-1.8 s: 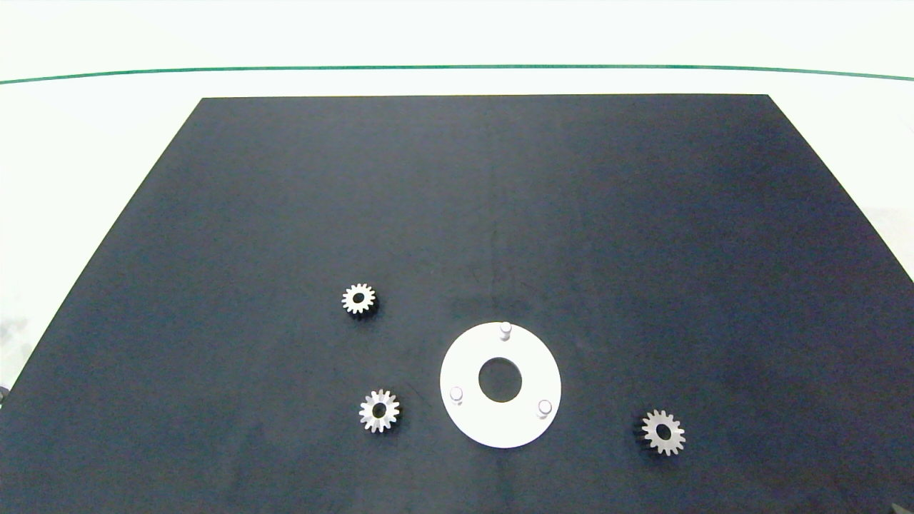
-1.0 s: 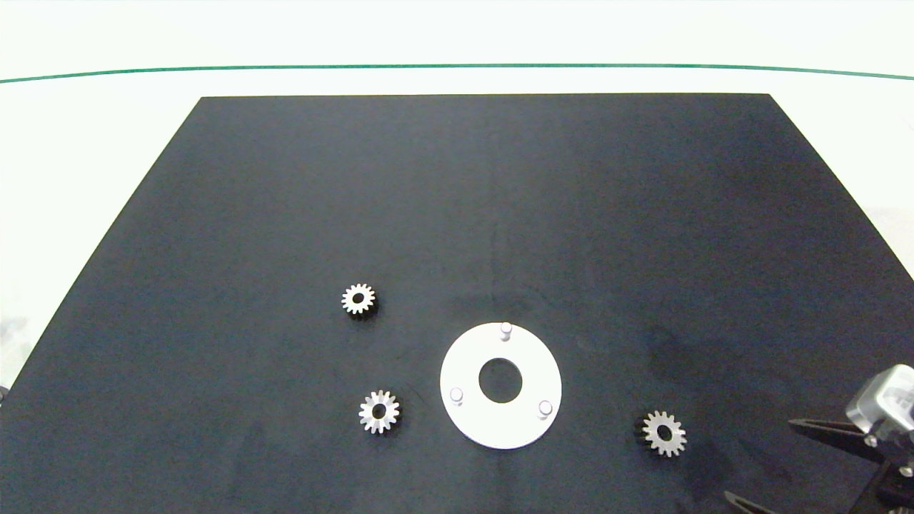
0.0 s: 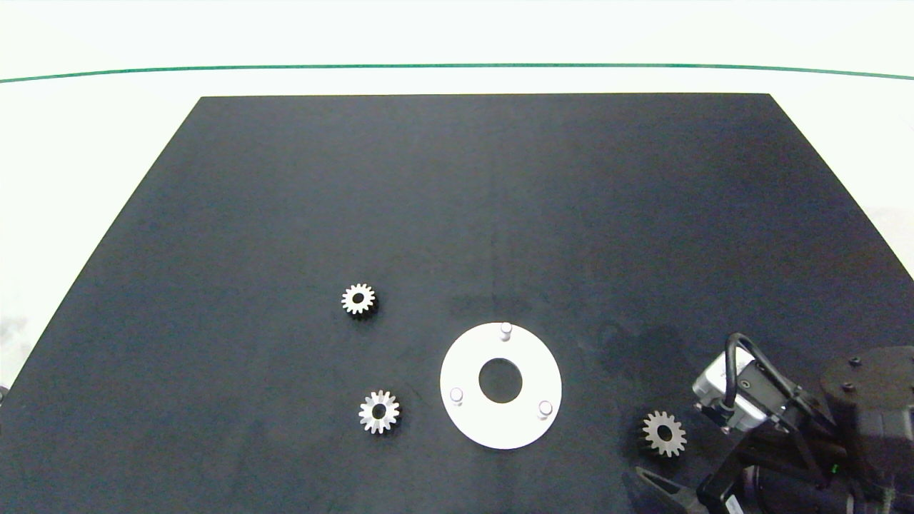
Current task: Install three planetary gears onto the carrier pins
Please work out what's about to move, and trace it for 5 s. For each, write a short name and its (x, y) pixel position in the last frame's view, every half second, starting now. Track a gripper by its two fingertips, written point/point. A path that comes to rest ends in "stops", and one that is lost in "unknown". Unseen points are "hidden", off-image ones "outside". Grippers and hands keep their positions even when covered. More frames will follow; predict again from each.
small silver gear: (661, 433) (661, 433) (661, 433) (661, 433) (661, 433) (661, 433) (664, 434) (665, 425) (641, 413) (610, 401) (587, 403)
right gripper: (637, 470)/(694, 405) (624, 465)/(674, 404) (626, 458)/(667, 403) (629, 450)/(662, 408) (630, 440)/(657, 410) (630, 437)/(656, 410) (632, 438)/(657, 411) (633, 429)/(658, 402) (609, 420)/(633, 392) (579, 410)/(602, 382) (557, 413)/(581, 384)

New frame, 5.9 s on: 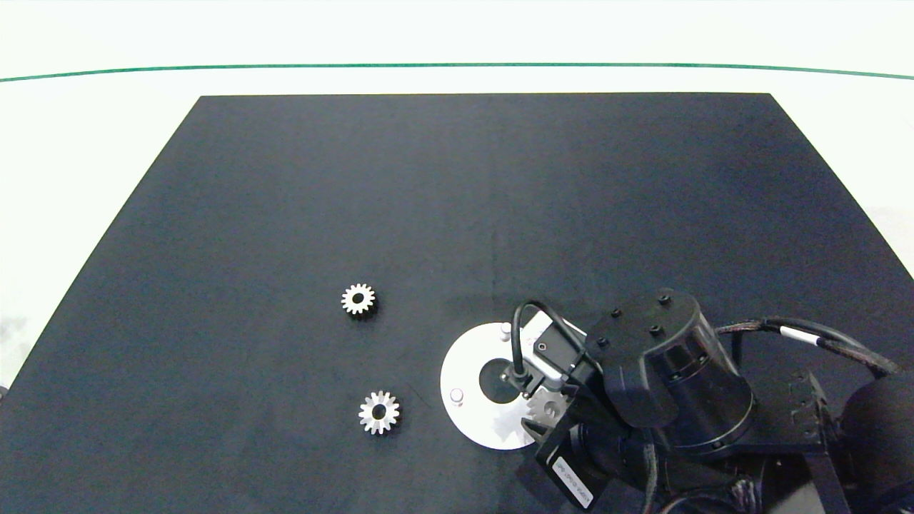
right gripper: (521, 420)/(546, 390) (524, 416)/(547, 387) (522, 413)/(546, 384) (521, 401)/(555, 363) (530, 373)/(587, 313) outside outside outside outside outside outside
left gripper: outside outside outside outside outside (26, 473)/(36, 513) (118, 451)/(136, 513) (203, 428)/(230, 508) (269, 408)/(303, 497) (334, 388)/(377, 486) (361, 379)/(409, 476)

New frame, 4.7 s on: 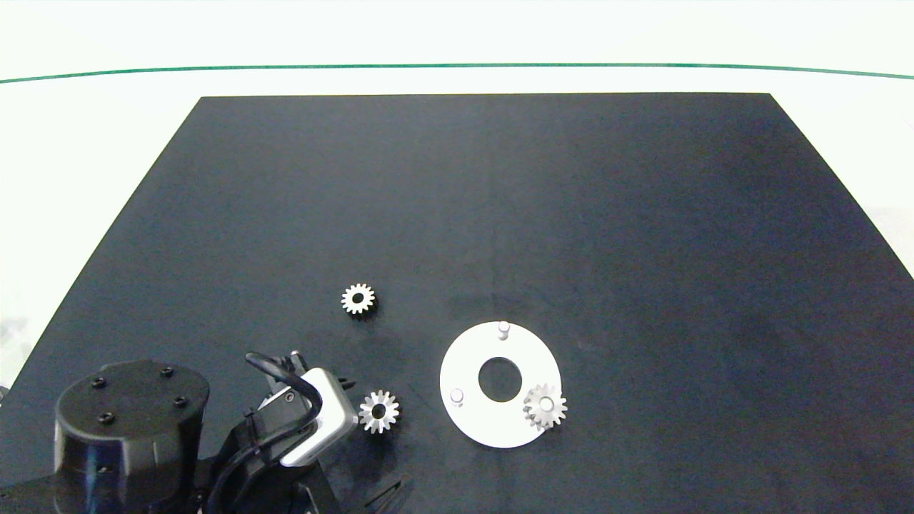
left gripper: (356, 381)/(401, 483) (364, 379)/(413, 472) (372, 376)/(425, 462) (376, 377)/(430, 458) (373, 386)/(421, 457) (372, 393)/(412, 446) (376, 398)/(408, 440) (379, 402)/(406, 437) (381, 405)/(404, 435) (381, 406)/(403, 435) (391, 408)/(414, 438)

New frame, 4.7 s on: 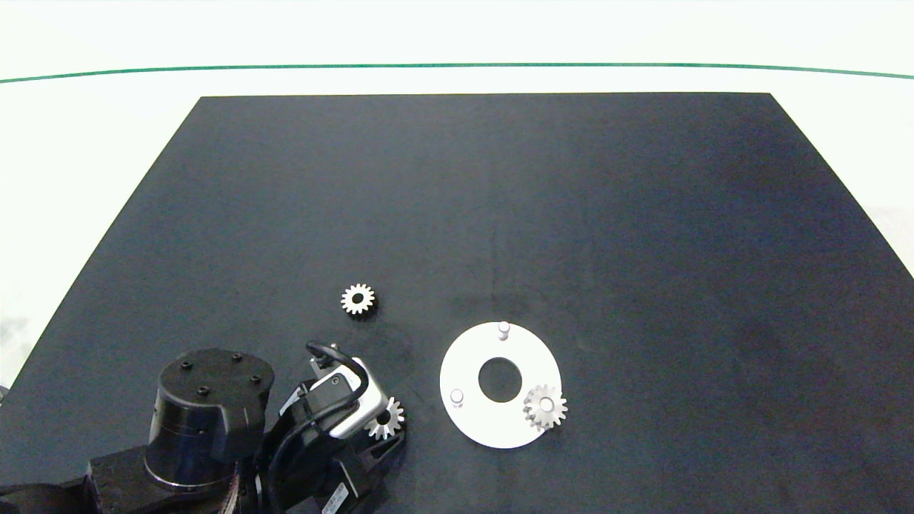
small silver gear: (384, 418) (400, 421) (423, 414) (446, 407) (459, 408) (463, 406) (464, 408) (456, 404) (457, 403) stops
left gripper: (381, 407)/(404, 435) (399, 409)/(423, 440) (419, 405)/(443, 436) (441, 398)/(465, 428) (458, 395)/(483, 422) (464, 393)/(488, 419) (464, 394)/(488, 420) (456, 390)/(480, 417) (457, 390)/(480, 415) (461, 388)/(483, 414) (464, 385)/(487, 411)

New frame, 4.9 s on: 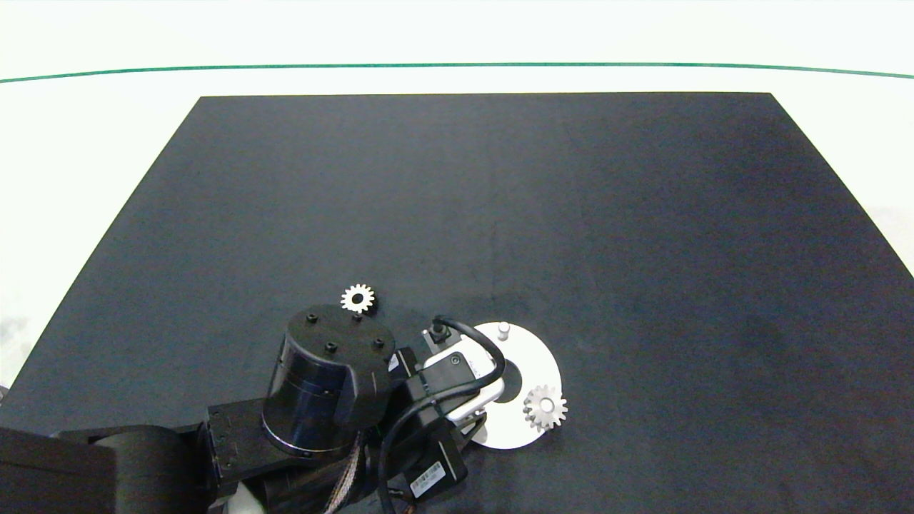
left gripper: (464, 385)/(487, 411) (461, 381)/(484, 407) (455, 389)/(478, 416) (455, 390)/(478, 417) (457, 390)/(480, 417) (458, 390)/(481, 417) (451, 389)/(474, 416) (449, 388)/(473, 417) (446, 383)/(478, 420) (417, 357)/(469, 432) (385, 275)/(437, 337)

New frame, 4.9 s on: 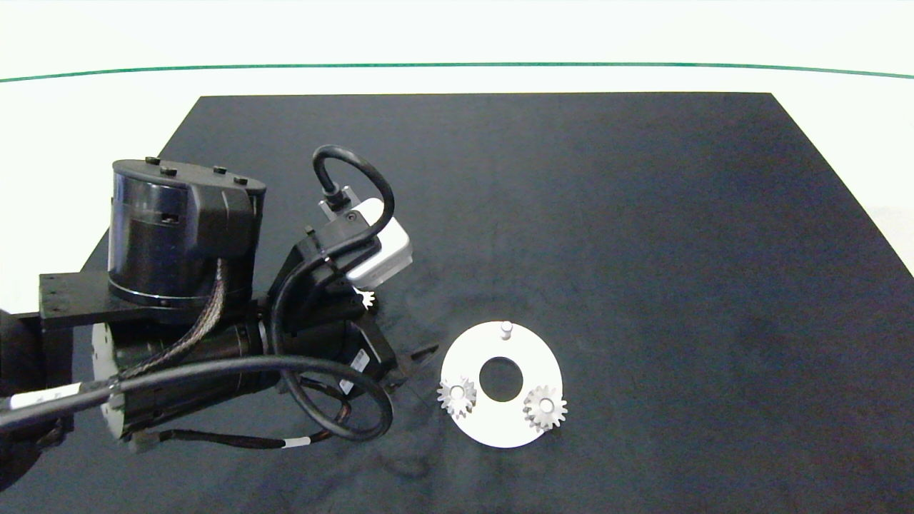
left gripper: (386, 283)/(438, 346) (381, 257)/(432, 314) (358, 257)/(406, 311) (351, 267)/(397, 323) (344, 277)/(388, 334) (347, 279)/(390, 335) (349, 283)/(388, 332) (352, 286)/(387, 328) (357, 291)/(386, 323) (361, 287)/(383, 313) (361, 287)/(383, 313)

